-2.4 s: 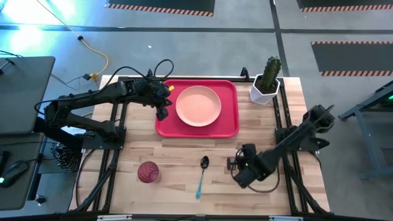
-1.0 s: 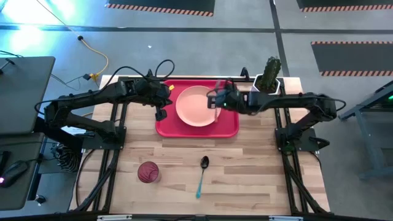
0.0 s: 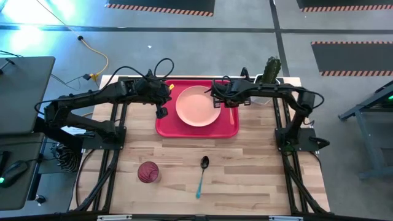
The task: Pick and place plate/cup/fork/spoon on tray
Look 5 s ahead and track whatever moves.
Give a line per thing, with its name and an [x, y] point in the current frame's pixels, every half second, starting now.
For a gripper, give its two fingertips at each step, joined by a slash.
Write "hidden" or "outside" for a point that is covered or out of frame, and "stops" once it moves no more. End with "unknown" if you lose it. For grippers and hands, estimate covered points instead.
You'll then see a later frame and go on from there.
robot's left gripper: [171, 99]/[171, 99] [171, 99]/[171, 99] [171, 99]/[171, 99] [171, 99]/[171, 99] [171, 99]/[171, 99] [171, 99]/[171, 99] [165, 100]/[165, 100] [153, 112]/[153, 112] [144, 133]/[144, 133] [144, 144]/[143, 147] [146, 155]/[145, 159]
robot's right gripper: [229, 104]/[229, 104] [230, 106]/[230, 106] [230, 109]/[230, 109] [229, 109]/[230, 109] [227, 107]/[229, 107] [229, 105]/[232, 104] [227, 97]/[229, 97] [217, 88]/[220, 87] [212, 92]/[216, 90] [212, 98]/[215, 96] [212, 99]/[215, 97]

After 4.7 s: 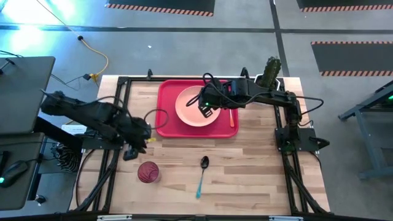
translucent pink cup: [149, 173] [149, 173] [149, 173] [155, 164] [161, 152] [165, 136] [164, 111] [162, 87] [163, 84] [164, 87] [165, 89]
robot's left gripper: [146, 149]/[145, 153] [147, 159]/[146, 163] [149, 159]/[149, 163] [150, 160]/[150, 161] [157, 153]/[157, 153] [161, 125]/[161, 125] [157, 100]/[157, 100] [156, 78]/[156, 79] [160, 77]/[160, 77] [162, 81]/[162, 81] [162, 81]/[163, 82]

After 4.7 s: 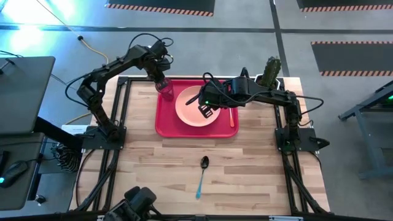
robot's left gripper: [162, 81]/[162, 81] [162, 81]/[163, 82] [162, 81]/[163, 82] [162, 79]/[164, 81] [163, 71]/[164, 73] [156, 76]/[157, 78] [148, 91]/[150, 93] [148, 103]/[149, 105] [148, 107]/[149, 110] stops
robot's right gripper: [212, 100]/[214, 98] [212, 100]/[214, 98] [212, 100]/[214, 98] [212, 100]/[214, 98] [212, 101]/[214, 99] [210, 112]/[213, 110] [210, 130]/[214, 126] [210, 145]/[215, 143] [206, 159]/[211, 159] [199, 170]/[204, 170] [200, 176]/[204, 177]

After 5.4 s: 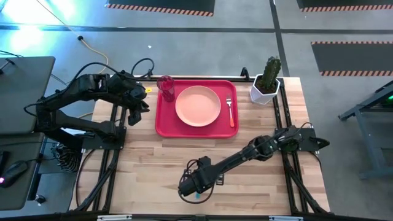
spoon with teal handle: [202, 176] [202, 176] [201, 177] [202, 173] [202, 161] [201, 135] [200, 107] [222, 110] [227, 111] stops
robot's left gripper: [148, 107]/[149, 110] [148, 107]/[149, 110] [148, 107]/[149, 110] [148, 107]/[149, 110] [148, 107]/[149, 110] [148, 107]/[149, 110] [148, 107]/[149, 110] [148, 106]/[149, 109] [149, 105]/[150, 108] [154, 105]/[155, 108] [156, 94]/[158, 97]
robot's right gripper: [200, 176]/[205, 177] [201, 176]/[204, 176] [201, 175]/[202, 175] [202, 172]/[202, 172] [206, 161]/[206, 161] [201, 132]/[201, 132] [204, 109]/[204, 109] [220, 109]/[220, 109] [229, 112]/[229, 112] [228, 107]/[228, 107] [226, 102]/[226, 102]

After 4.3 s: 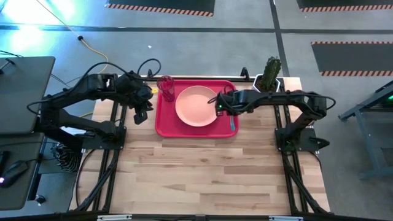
robot's left gripper: [152, 106]/[153, 109] [155, 99]/[156, 102] [159, 91]/[160, 94] [157, 87]/[158, 90] [157, 87]/[158, 90] [157, 87]/[158, 90] [157, 87]/[158, 90] [157, 87]/[158, 90] [157, 87]/[158, 90] [157, 91]/[159, 94] [157, 100]/[158, 102]
robot's right gripper: [229, 111]/[229, 111] [228, 101]/[228, 101] [224, 106]/[224, 106] [224, 108]/[224, 108] [223, 111]/[223, 111] [224, 109]/[224, 109] [224, 109]/[224, 109] [223, 109]/[224, 109] [223, 109]/[224, 109] [220, 102]/[221, 102] [205, 96]/[206, 95]

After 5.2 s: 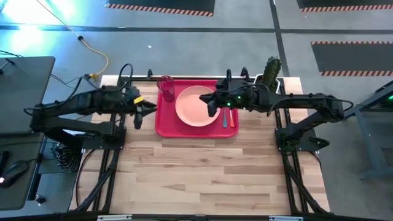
robot's left gripper: [157, 106]/[157, 109] [151, 119]/[151, 122] [149, 123]/[149, 126] [153, 126]/[153, 129] stops
robot's right gripper: [200, 97]/[201, 96] [195, 94]/[195, 93] [198, 96]/[198, 95] [217, 95]/[216, 94] [266, 94]/[266, 93] [272, 99]/[272, 98] [260, 116]/[259, 115] [249, 124]/[249, 123] [246, 125]/[246, 124] stops

